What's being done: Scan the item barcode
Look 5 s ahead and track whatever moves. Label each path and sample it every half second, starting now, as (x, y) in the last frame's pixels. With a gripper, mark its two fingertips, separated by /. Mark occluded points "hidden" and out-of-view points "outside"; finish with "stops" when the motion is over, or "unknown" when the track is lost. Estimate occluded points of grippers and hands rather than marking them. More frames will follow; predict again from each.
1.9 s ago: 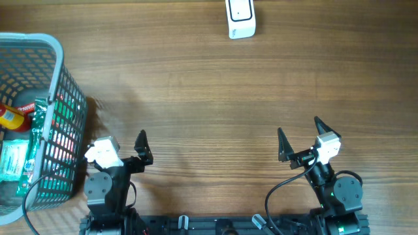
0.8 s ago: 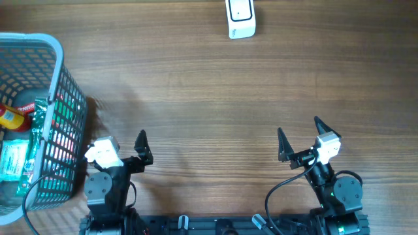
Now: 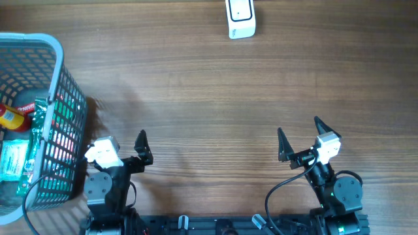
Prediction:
robot's left gripper: (112, 137)/(143, 132) (112, 137)/(143, 132) (112, 137)/(143, 132) (112, 137)/(143, 132) (115, 135)/(146, 131) (118, 109)/(149, 107) (130, 72)/(159, 73) (134, 55)/(159, 64) (54, 58)/(85, 39) outside/(4, 71) outside

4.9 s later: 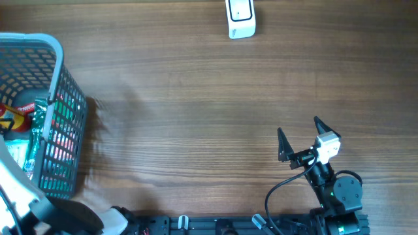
red and yellow sauce bottle with green cap: (10, 117) (12, 119) (16, 104) (1, 78) (85, 60) (182, 76) hidden hidden hidden (202, 96) (202, 96)
red Nescafe sachet: (38, 104) (38, 104) (43, 97) (43, 97) (43, 97) (43, 97) (43, 97) (43, 97) (43, 97) hidden (43, 97)
robot's left gripper: outside outside outside outside (51, 56)/(59, 45) (159, 57)/(171, 50) (172, 63)/(185, 58) (181, 73)/(194, 70) (188, 86)/(212, 81) (83, 62)/(119, 30) outside

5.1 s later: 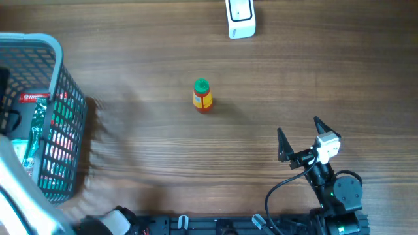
jar with green lid: (63, 112) (63, 112) (63, 112) (63, 112) (75, 84) (89, 49) (141, 76) (172, 107) (174, 112) stops
robot's left gripper: outside (43, 124)/(52, 91) (60, 126)/(69, 96) (63, 123)/(70, 103) (6, 95)/(13, 69) (60, 51)/(77, 28) (131, 81)/(154, 66) (165, 114)/(181, 101) (155, 108)/(179, 86) (25, 62)/(41, 18) outside/(1, 102)

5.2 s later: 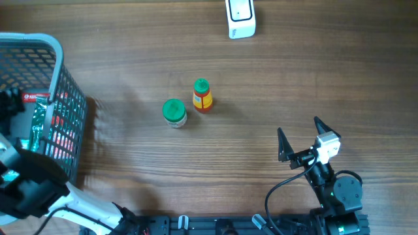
small red and white packet: (61, 145) (61, 144) (58, 134) (34, 82) hidden (252, 95) (248, 110) (247, 114) stops
robot's left gripper: (20, 146)/(25, 112) (66, 161)/(70, 132) (57, 147)/(62, 125) (44, 88)/(49, 57) (189, 66)/(214, 53) (240, 99)/(264, 96) (237, 113)/(261, 111) (237, 93)/(264, 90) (108, 52)/(143, 31) outside (1, 167)/outside

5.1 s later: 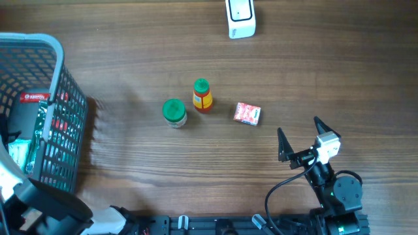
teal wipes pack: (13, 160) (13, 160) hidden hidden hidden (165, 102) hidden (223, 139) stops
robot's left gripper: outside (17, 167)/(25, 144) (23, 161)/(23, 160) outside (91, 76)/(92, 75) (197, 119)/(197, 119) (225, 138)/(225, 138) (227, 133)/(232, 131) (181, 107)/(204, 95) (9, 93)/(17, 53) outside

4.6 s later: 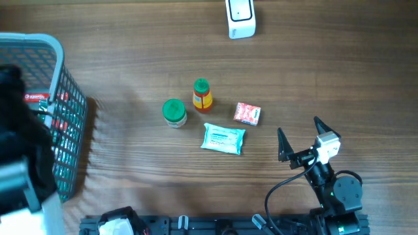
jar with green lid: (174, 113) (174, 113) (174, 113) (174, 113) (174, 113) (174, 113) (174, 113) (174, 113) (174, 113) (181, 112) (189, 110)
large green pouch: (43, 149) (43, 149) (43, 149) (42, 150) (30, 135) (13, 92) (67, 68) (126, 94) (147, 117) (161, 122) (171, 119)
robot's left gripper: outside (8, 137)/outside (48, 149)/(26, 130) (55, 159)/(39, 147) (39, 154)/(39, 154) outside (50, 50)/(50, 50) (137, 74)/(138, 74) (146, 105)/(146, 105) (160, 111)/(160, 111) (162, 109)/(188, 112)

